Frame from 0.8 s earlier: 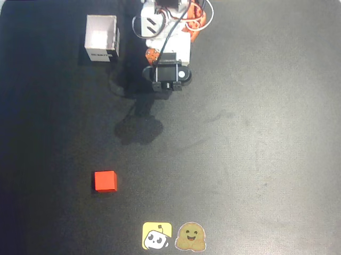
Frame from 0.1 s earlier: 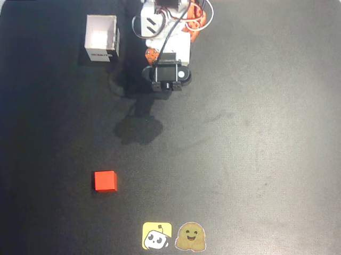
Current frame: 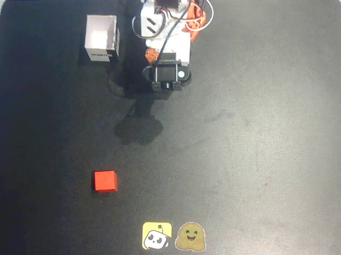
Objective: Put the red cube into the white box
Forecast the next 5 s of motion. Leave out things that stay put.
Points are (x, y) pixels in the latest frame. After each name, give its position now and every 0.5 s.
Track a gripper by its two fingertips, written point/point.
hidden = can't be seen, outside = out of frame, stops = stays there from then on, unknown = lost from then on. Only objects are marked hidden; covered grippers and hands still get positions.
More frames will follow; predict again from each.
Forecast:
gripper: (165, 93)/(165, 93) (165, 93)/(165, 93) (165, 93)/(165, 93) (154, 99)/(154, 99) (122, 132)/(122, 132) (107, 159)/(112, 150) (108, 180)/(115, 167) (110, 192)/(119, 174) (112, 195)/(121, 178) (114, 196)/(123, 179) (108, 195)/(113, 186)

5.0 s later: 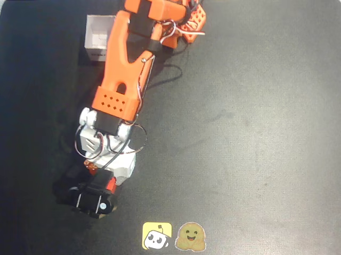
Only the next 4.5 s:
red cube: (105, 182) (100, 140) (94, 99) (88, 42) (97, 22) (100, 23) (102, 31) (104, 38) stops
gripper: (108, 195)/(113, 186) (111, 175)/(117, 166) (98, 111)/(106, 103) (85, 46)/(96, 42) (90, 26)/(102, 23) (93, 26)/(106, 22) (82, 29)/(85, 28) (126, 99)/(126, 99) (161, 92)/(161, 91) (163, 104)/(163, 104)

